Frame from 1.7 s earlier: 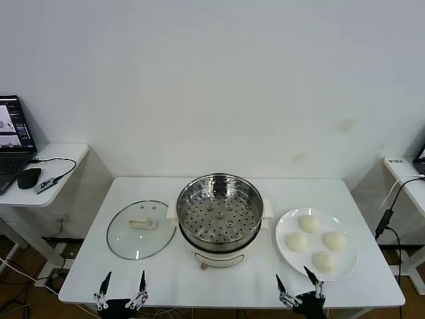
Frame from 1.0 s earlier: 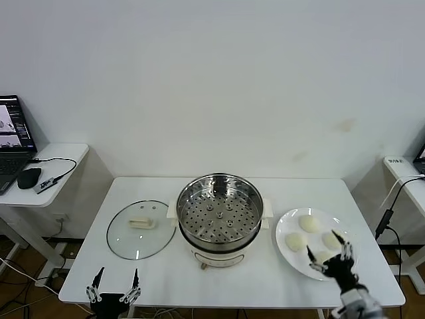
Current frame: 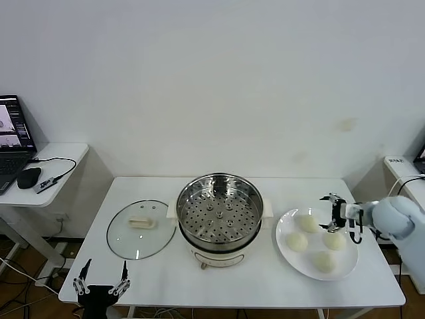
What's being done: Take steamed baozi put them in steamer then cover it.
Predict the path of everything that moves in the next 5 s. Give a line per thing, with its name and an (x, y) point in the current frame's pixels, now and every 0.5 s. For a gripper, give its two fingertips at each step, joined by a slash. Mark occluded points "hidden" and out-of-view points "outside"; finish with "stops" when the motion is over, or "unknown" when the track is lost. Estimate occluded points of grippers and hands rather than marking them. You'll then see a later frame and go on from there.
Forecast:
white baozi: (309, 224) (309, 224) (309, 224) (307, 222) (309, 215) (301, 191) (262, 171) (225, 178) (215, 189) stops
robot's left gripper: (93, 259)/(127, 260) (87, 257)/(122, 258) (84, 256)/(119, 257) (82, 256)/(118, 257) (82, 255)/(118, 256) (85, 253)/(120, 254) (81, 247)/(116, 248) (75, 246)/(111, 247) stops
robot's right gripper: (320, 201)/(318, 225) (315, 208)/(319, 230) (309, 211)/(314, 233) (306, 215)/(309, 231) (310, 213)/(312, 226) (301, 180)/(304, 195) (253, 161)/(257, 176) (216, 175)/(227, 188) (209, 188)/(222, 197) (206, 187)/(225, 197) (214, 177)/(234, 191)

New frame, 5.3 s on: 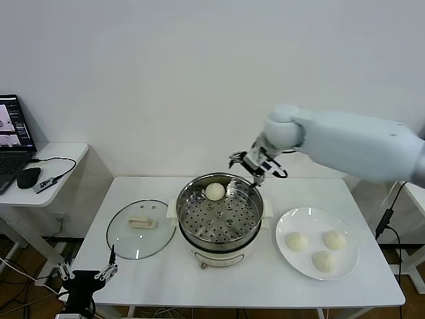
white baozi: (297, 242) (297, 242) (297, 242) (297, 242) (297, 242) (296, 241) (300, 230) (292, 199) (247, 182) (209, 199) (198, 206)
robot's left gripper: (77, 243)/(114, 244) (82, 238)/(118, 241) (81, 236)/(116, 240) (77, 240)/(113, 243) (77, 241)/(113, 243) (78, 241)/(113, 244) (78, 240)/(113, 243) (81, 235)/(117, 238) (77, 231)/(114, 233) (72, 228)/(110, 231) (72, 228)/(110, 230)
robot's right gripper: (236, 169)/(253, 190) (290, 192)/(301, 217) (305, 218)/(314, 243) (304, 228)/(312, 252) (296, 230)/(303, 253) (295, 233)/(300, 250) (299, 229)/(302, 242) (292, 192)/(296, 207) (241, 174)/(244, 190) (206, 194)/(208, 208) (198, 204)/(200, 218)

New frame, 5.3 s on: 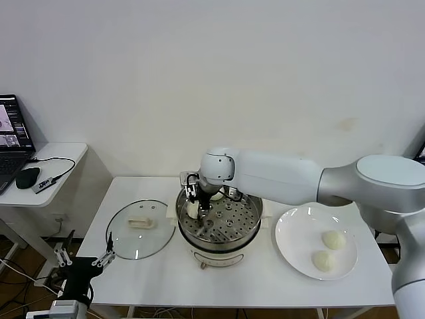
white baozi: (324, 261) (324, 261) (324, 261) (324, 261) (324, 261) (324, 261) (324, 260) (324, 251) (319, 225) (290, 188) (243, 192)
robot's left gripper: (74, 229)/(111, 231) (77, 228)/(114, 230) (84, 227)/(121, 230) (90, 232)/(125, 235) (88, 238)/(123, 242) (80, 240)/(115, 243) (77, 240)/(113, 243) (76, 239)/(112, 242) (77, 236)/(113, 239) (76, 236)/(112, 239) (66, 238)/(104, 240)
robot's right gripper: (197, 202)/(199, 219) (200, 193)/(205, 217) (244, 185)/(254, 210) (301, 207)/(312, 233) (330, 240)/(340, 267) (325, 248)/(335, 273) (321, 249)/(329, 272) (321, 248)/(327, 266) (319, 216)/(324, 235) (288, 177)/(292, 197) (235, 182)/(245, 200)

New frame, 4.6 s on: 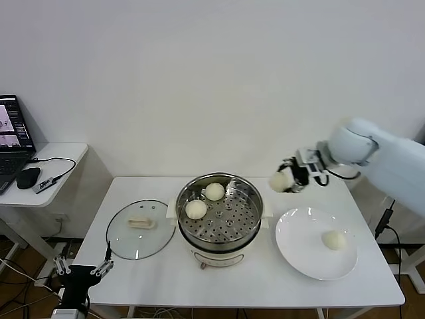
white baozi: (280, 181) (234, 194) (217, 219) (215, 226) (214, 229) stops
robot's left gripper: (74, 237)/(111, 239) (64, 239)/(103, 240) (59, 241)/(98, 241) (58, 241)/(98, 242) (58, 240)/(98, 240) (62, 235)/(101, 237) (73, 231)/(110, 234) (75, 233)/(112, 236) (71, 235)/(109, 237) stops
robot's right gripper: (276, 173)/(281, 192) (229, 187)/(239, 205) (210, 214)/(226, 228) (206, 224)/(226, 236) (208, 212)/(231, 227) (242, 182)/(257, 205) (301, 192)/(310, 217) (329, 218)/(336, 242) (336, 228)/(342, 252) (334, 231)/(339, 253) (333, 232)/(337, 249)

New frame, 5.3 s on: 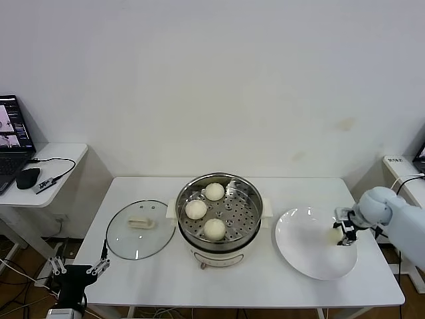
white baozi: (337, 235) (323, 202) (275, 172) (242, 190) (232, 204) (232, 207) stops
robot's left gripper: (69, 236)/(106, 238) (71, 232)/(108, 235) (70, 232)/(108, 234) (67, 233)/(105, 234) (66, 233)/(103, 234) (64, 233)/(101, 234) (64, 232)/(101, 233) (67, 231)/(104, 232) (70, 231)/(107, 232) (73, 232)/(108, 233) (84, 221)/(110, 233)
robot's right gripper: (335, 229)/(338, 245) (322, 195)/(324, 211) (275, 166)/(277, 183) (242, 183)/(244, 200) (232, 199)/(234, 215) (235, 201)/(237, 217) (235, 192)/(237, 216) (232, 182)/(231, 208) (242, 168)/(229, 192) (275, 163)/(252, 179) (328, 205)/(300, 210)

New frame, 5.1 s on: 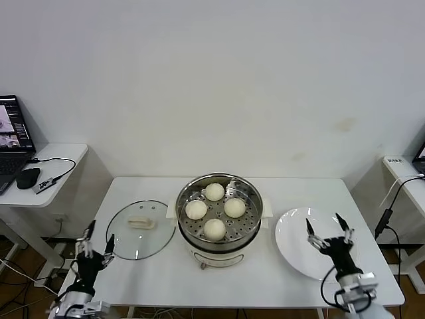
glass lid with cream handle: (141, 229) (141, 229) (141, 229) (141, 229) (141, 229) (139, 228) (127, 227) (115, 225) (112, 220) (133, 211) (157, 209)
robot's left gripper: (93, 220)/(114, 233) (127, 213)/(133, 228) (138, 208)/(140, 224) (137, 201)/(139, 217) (136, 199)/(139, 214) (138, 205)/(140, 211) (138, 207)/(139, 209) (122, 206)/(123, 207) (97, 197)/(98, 198) (126, 182)/(127, 184) (169, 182)/(170, 184)
robot's right gripper: (336, 213)/(308, 217) (360, 237)/(329, 238) (366, 246)/(334, 246) (365, 251)/(334, 251) (359, 253)/(328, 253) (355, 254)/(325, 254) (352, 254)/(322, 255) (346, 250)/(316, 253) (337, 246)/(308, 250) (331, 245)/(303, 250) (323, 247)/(296, 253)

